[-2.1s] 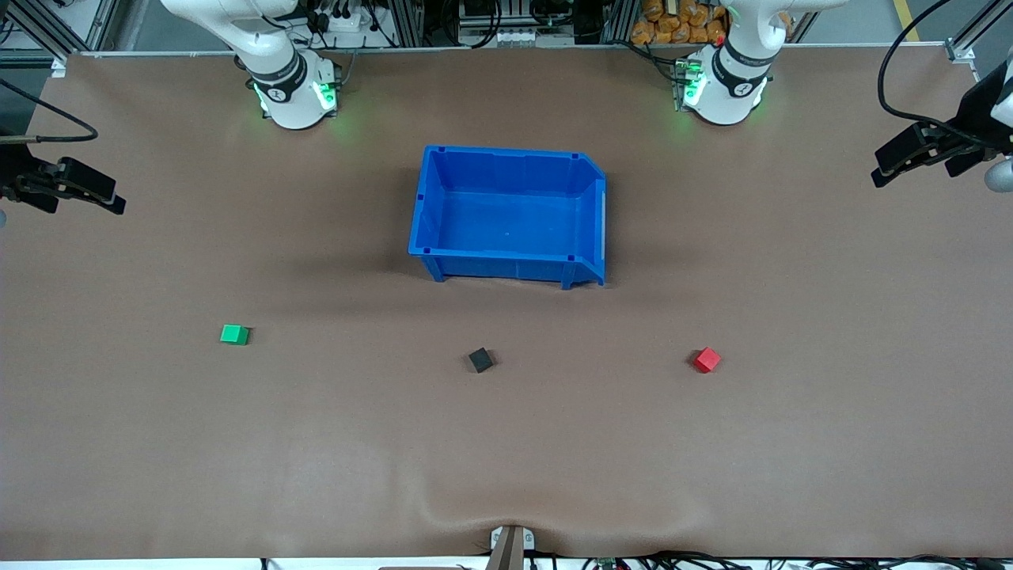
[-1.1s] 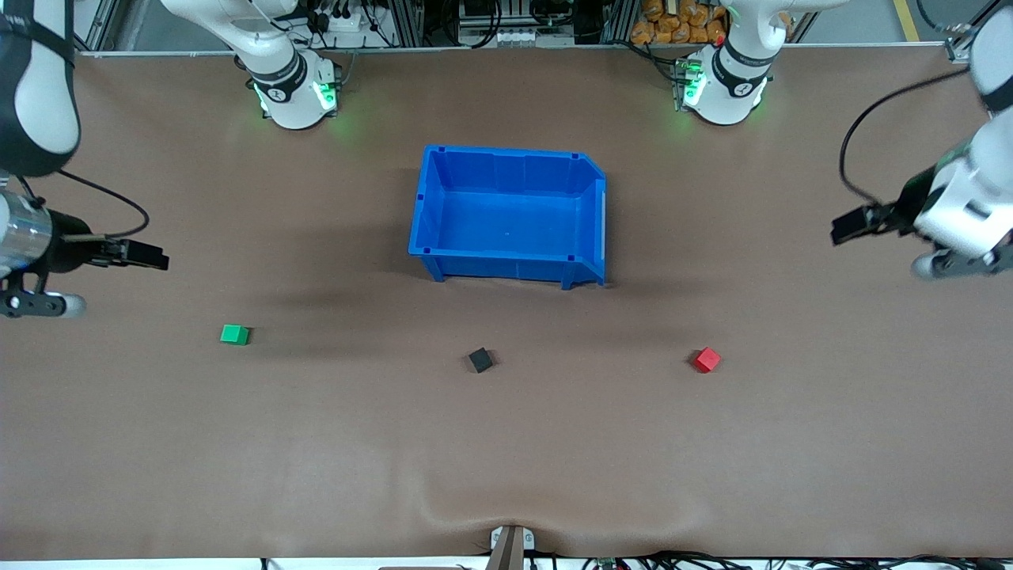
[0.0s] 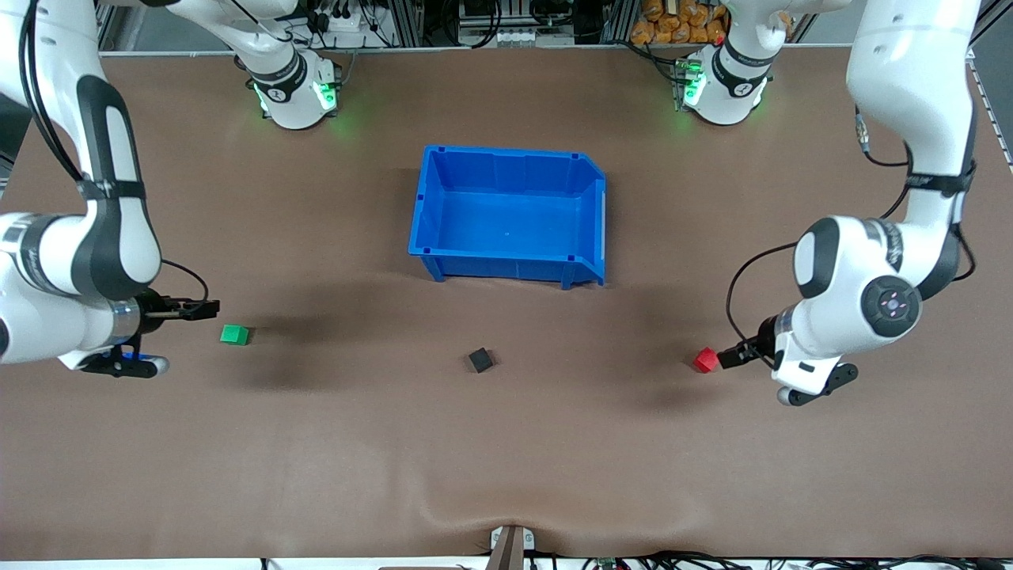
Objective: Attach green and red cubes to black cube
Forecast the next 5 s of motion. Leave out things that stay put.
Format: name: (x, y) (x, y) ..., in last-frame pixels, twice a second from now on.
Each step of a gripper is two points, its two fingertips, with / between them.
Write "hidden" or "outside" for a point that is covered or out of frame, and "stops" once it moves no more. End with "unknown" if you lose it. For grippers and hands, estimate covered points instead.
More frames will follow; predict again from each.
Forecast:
green cube: (234, 334) (234, 334) (234, 334) (234, 334) (234, 335) (233, 340) (230, 348) (227, 356) hidden hidden hidden
red cube: (706, 361) (706, 361) (706, 361) (701, 362) (680, 366) (637, 369) (589, 368) (541, 367) (519, 359) (508, 348) (501, 344)
robot's left gripper: (727, 360)/(767, 340) (711, 367)/(740, 339) (709, 368)/(732, 339) (708, 368)/(719, 349) (684, 376)/(689, 359) (642, 380)/(642, 361) (585, 386)/(581, 367) (536, 375)/(528, 358) (518, 356)/(511, 340) (511, 348)/(503, 333) (505, 347)/(498, 331)
robot's right gripper: (170, 300)/(216, 304) (184, 305)/(227, 310) (192, 319)/(232, 324) (199, 324)/(239, 328) (209, 327)/(248, 329) (216, 328)/(253, 329) (227, 328)/(249, 329) (222, 343)/(239, 342) (234, 368)/(250, 358) (305, 376)/(318, 362) (335, 379)/(346, 363)

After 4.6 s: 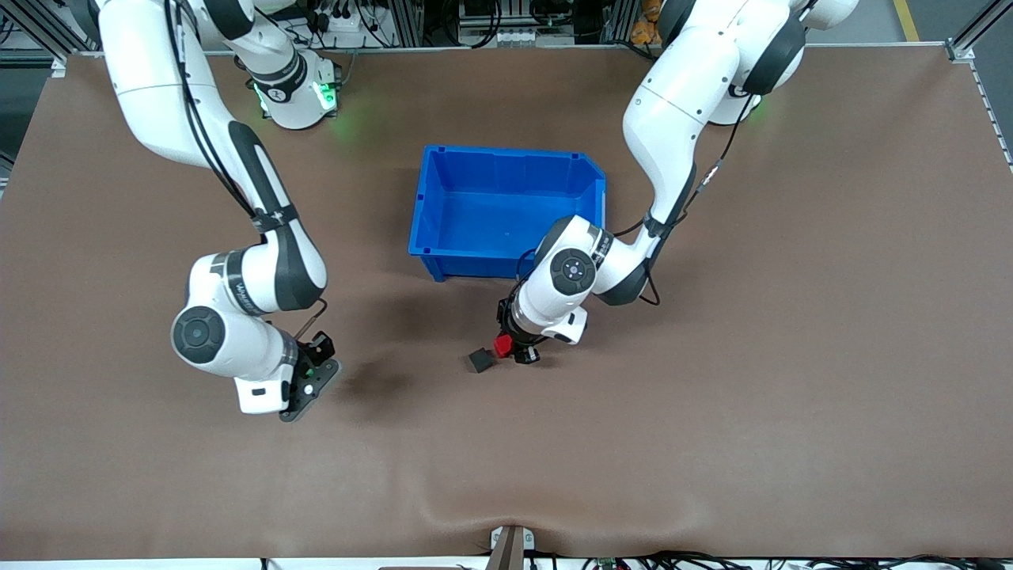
robot's left gripper: (508, 348)/(501, 332) (504, 347)/(497, 331) (500, 353)/(493, 337) (508, 349)/(503, 333) (514, 345)/(513, 328) (510, 355)/(510, 337) (509, 363)/(515, 322) (577, 374)/(592, 327) (657, 339)/(690, 295) (760, 289)/(815, 261) (810, 238)/(872, 218)
robot's right gripper: (315, 379)/(329, 364) (339, 379)/(350, 363) (344, 391)/(352, 374) (375, 409)/(379, 390) (407, 399)/(408, 381) (408, 383)/(410, 364) (427, 367)/(429, 349) (436, 366)/(439, 348) (455, 366)/(456, 349) (460, 363)/(461, 346) (460, 372)/(464, 332)

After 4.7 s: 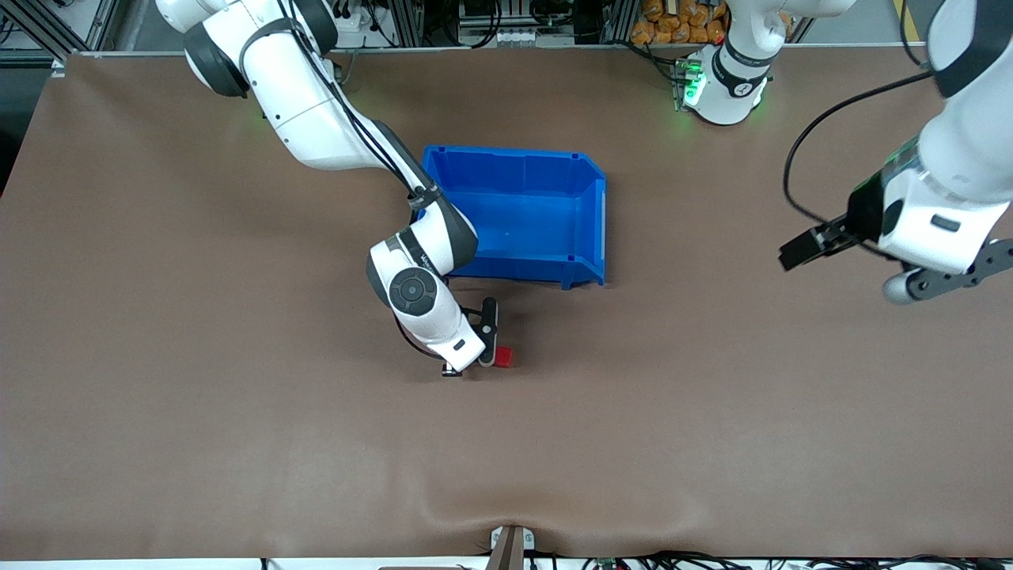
robot's left gripper: (790, 268)/(850, 245) (828, 214)/(891, 198) (835, 174)/(899, 161) (832, 175)/(895, 162) (845, 178)/(907, 163) (849, 176)/(911, 160) (847, 171)/(912, 155) stops
robot's right gripper: (461, 365)/(463, 340) (461, 375)/(465, 334) (423, 385)/(433, 341) (310, 396)/(339, 347) (121, 351)/(177, 304) (55, 281)/(117, 249) (55, 250)/(124, 230) (47, 224)/(116, 223) (48, 213)/(111, 213) (64, 198)/(125, 202) (66, 193)/(127, 197)

